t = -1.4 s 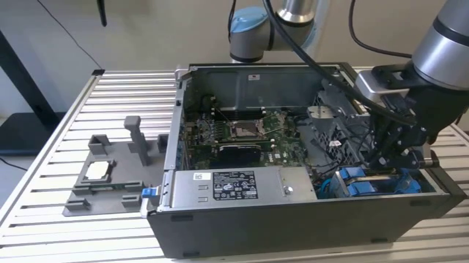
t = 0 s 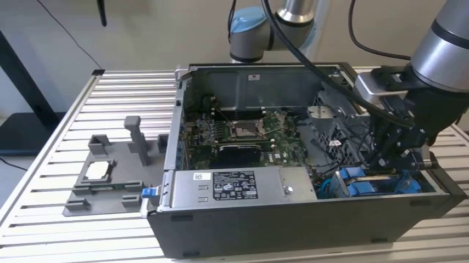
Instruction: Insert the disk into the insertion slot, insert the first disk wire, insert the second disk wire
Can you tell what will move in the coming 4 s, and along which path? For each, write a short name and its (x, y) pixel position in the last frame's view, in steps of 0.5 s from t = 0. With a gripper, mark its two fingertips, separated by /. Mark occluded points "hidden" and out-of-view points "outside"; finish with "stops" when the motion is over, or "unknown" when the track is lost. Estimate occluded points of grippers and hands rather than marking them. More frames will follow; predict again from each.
gripper: (372, 163)/(374, 166) (372, 165)/(373, 168) (372, 165)/(373, 168) (371, 165)/(373, 168) (371, 162)/(375, 169) (374, 158)/(378, 165) (377, 153)/(381, 161) (379, 151)/(383, 158) (381, 148)/(385, 155)

